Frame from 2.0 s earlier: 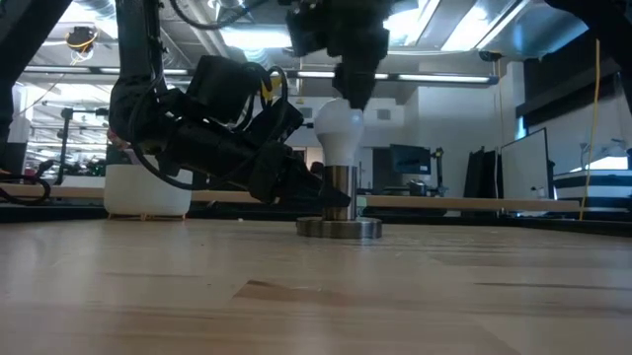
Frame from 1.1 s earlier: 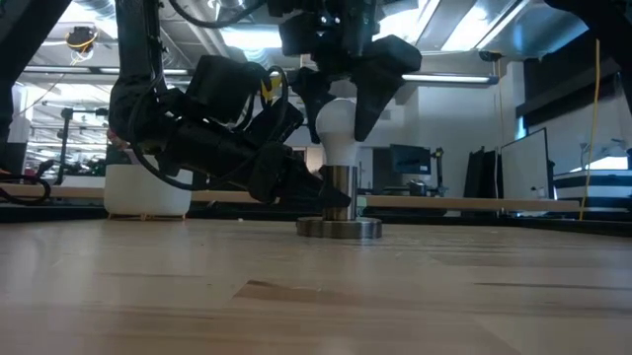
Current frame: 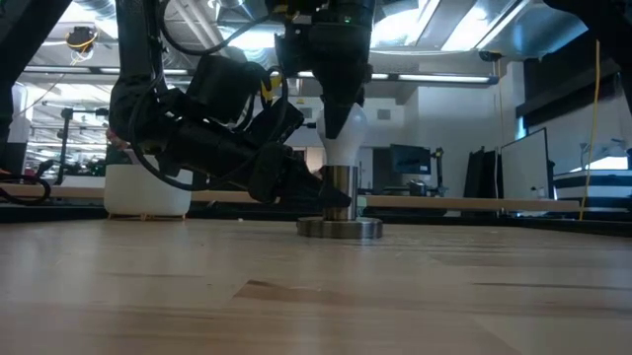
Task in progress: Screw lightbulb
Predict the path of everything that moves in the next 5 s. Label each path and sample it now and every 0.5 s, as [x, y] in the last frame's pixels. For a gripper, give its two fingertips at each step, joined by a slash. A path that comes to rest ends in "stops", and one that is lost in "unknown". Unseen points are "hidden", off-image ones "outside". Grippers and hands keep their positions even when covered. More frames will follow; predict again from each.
robot's left gripper: [345, 209]/[346, 210] [345, 209]/[345, 211] [345, 208]/[346, 209] [344, 210]/[345, 211] [344, 209]/[345, 212] [344, 209]/[345, 212] [344, 209]/[345, 212] [345, 208]/[345, 210] [345, 164]/[350, 156] [285, 128]/[287, 109] [224, 98]/[231, 57]
robot's right gripper: [334, 137]/[335, 147] [318, 137]/[350, 149] [319, 129]/[353, 141] [319, 121]/[350, 140] [354, 124]/[326, 133] [352, 130]/[324, 140] [343, 129]/[326, 139] [347, 100]/[337, 120] [355, 22]/[356, 57] [350, 24]/[340, 54] [366, 8]/[362, 50]

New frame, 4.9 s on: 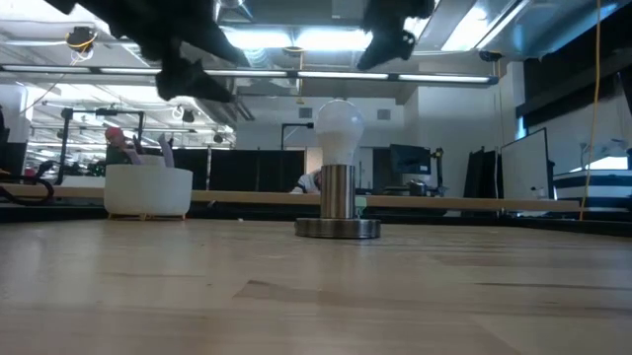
white lightbulb: [339, 132] [339, 132] [339, 132] [339, 132] [339, 132] [339, 132] [341, 134] [346, 137] [347, 139] [351, 138] [355, 135]
metal lamp base with socket: [338, 206] [338, 206] [338, 206] [338, 206] [338, 206] [338, 206] [340, 206] [345, 206] [346, 206] [350, 206] [353, 207]
robot's left gripper: [231, 96]/[236, 57] [230, 78]/[243, 36] [227, 96]/[225, 62] [252, 129]/[238, 101] [295, 146]/[282, 122] [313, 165]/[304, 147] [322, 175]/[322, 164] [336, 176]/[339, 169] [337, 199]/[343, 194] [356, 209]/[366, 207] [363, 210]/[366, 210]
robot's right gripper: [363, 32]/[359, 69] outside/[361, 21] outside/[347, 40] [335, 28]/[370, 57] [315, 54]/[357, 80] [324, 72]/[364, 92] [331, 65]/[358, 91] [330, 67]/[349, 92] [331, 74]/[348, 95] [335, 89]/[347, 104] [350, 109]/[350, 120]

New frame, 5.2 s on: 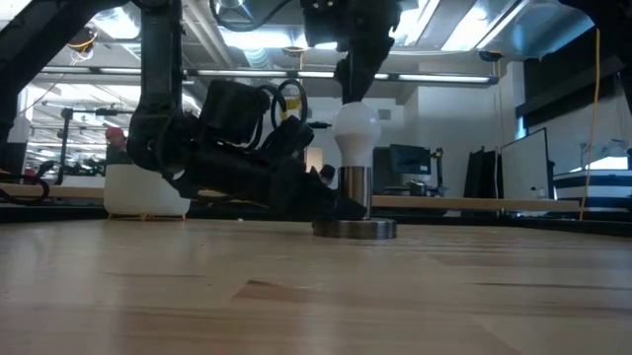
robot's right gripper: [355, 103]/[346, 119] [337, 93]/[369, 117] [331, 123]/[369, 143] [350, 124]/[346, 144] [363, 130]/[330, 140] [358, 131]/[338, 141] [346, 128]/[352, 144] [341, 126]/[361, 144] [370, 131]/[343, 140] [371, 131]/[333, 132] [349, 101]/[318, 112]

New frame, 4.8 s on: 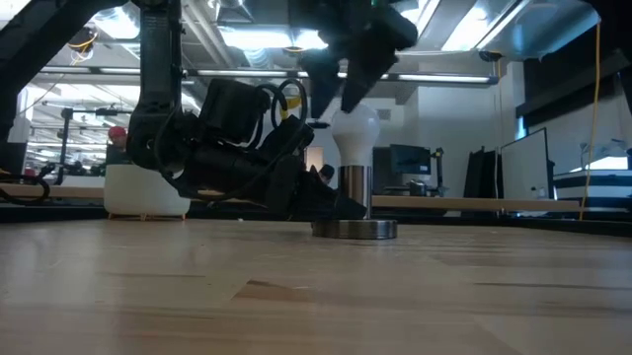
robot's right gripper: [347, 114]/[316, 120] [324, 53]/[329, 86] [346, 97]/[389, 121] [334, 123]/[381, 145] [346, 129]/[373, 143] [362, 127]/[363, 144] [384, 136]/[347, 139] [375, 132]/[335, 133] [357, 74]/[362, 105] [327, 106]/[375, 126] [331, 138]/[380, 152]

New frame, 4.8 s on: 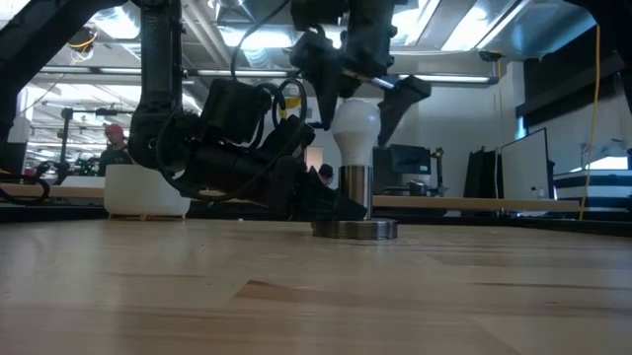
robot's right gripper: [329, 129]/[380, 145] [337, 138]/[373, 150] [352, 135]/[361, 150] [374, 144]/[340, 141] [367, 79]/[372, 102] [326, 113]/[372, 130] [331, 142]/[373, 155] [357, 141]/[385, 155] [374, 144]/[375, 152] [404, 137]/[379, 128] [377, 57]/[384, 77]

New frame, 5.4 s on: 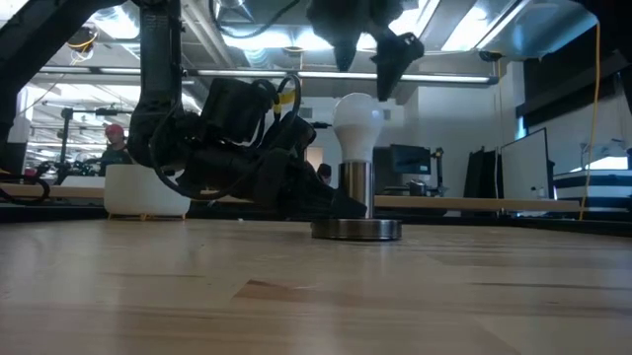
robot's right gripper: [346, 72]/[382, 100] [341, 125]/[376, 139] [347, 130]/[368, 140] [367, 130]/[355, 141] [370, 129]/[336, 134] [368, 97]/[346, 113] [322, 58]/[367, 87] [325, 121]/[376, 135] [332, 136]/[380, 148] [342, 136]/[372, 145] [357, 137]/[349, 146]

